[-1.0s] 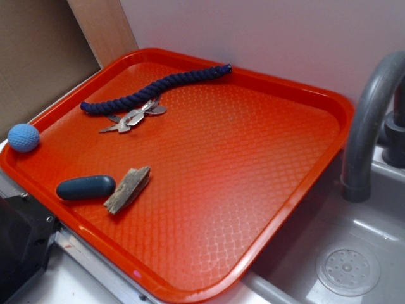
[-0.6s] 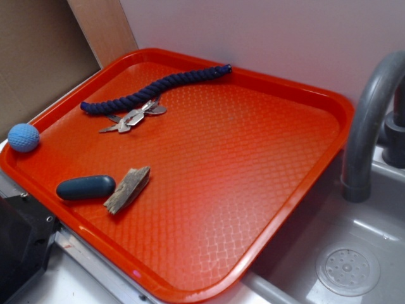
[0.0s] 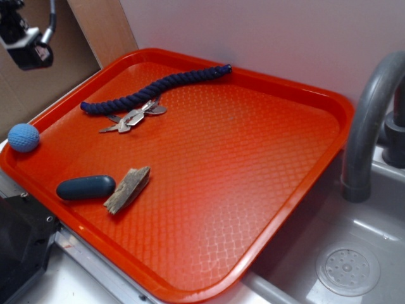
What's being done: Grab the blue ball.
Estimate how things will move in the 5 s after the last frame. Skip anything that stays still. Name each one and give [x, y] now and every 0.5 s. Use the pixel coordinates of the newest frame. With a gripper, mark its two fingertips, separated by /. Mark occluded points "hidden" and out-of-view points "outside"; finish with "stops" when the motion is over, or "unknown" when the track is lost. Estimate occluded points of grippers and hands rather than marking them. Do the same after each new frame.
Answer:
blue ball: [23, 137] [23, 137] [23, 137] [23, 137] [23, 137] [21, 142] [16, 152] [35, 141] [45, 121] hidden hidden
robot's right gripper: outside/[34, 61] outside/[29, 77] outside/[30, 77] outside/[32, 108] outside/[25, 112] outside/[18, 122] outside/[8, 141] outside/[6, 143] [2, 143]/[15, 142] [9, 144]/[39, 136] [8, 130]/[53, 116]

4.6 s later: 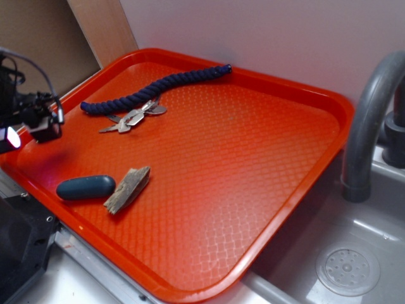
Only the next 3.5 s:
blue ball: hidden hidden [47, 120] [48, 119] [50, 117] [51, 116] [44, 107] [29, 91]
robot's right gripper: [9, 139]/[43, 130] [11, 127]/[55, 113] [16, 127]/[59, 117] [26, 125]/[68, 116] [30, 118]/[70, 108] [36, 115]/[62, 108] [37, 114]/[59, 110] [7, 76]/[28, 74]

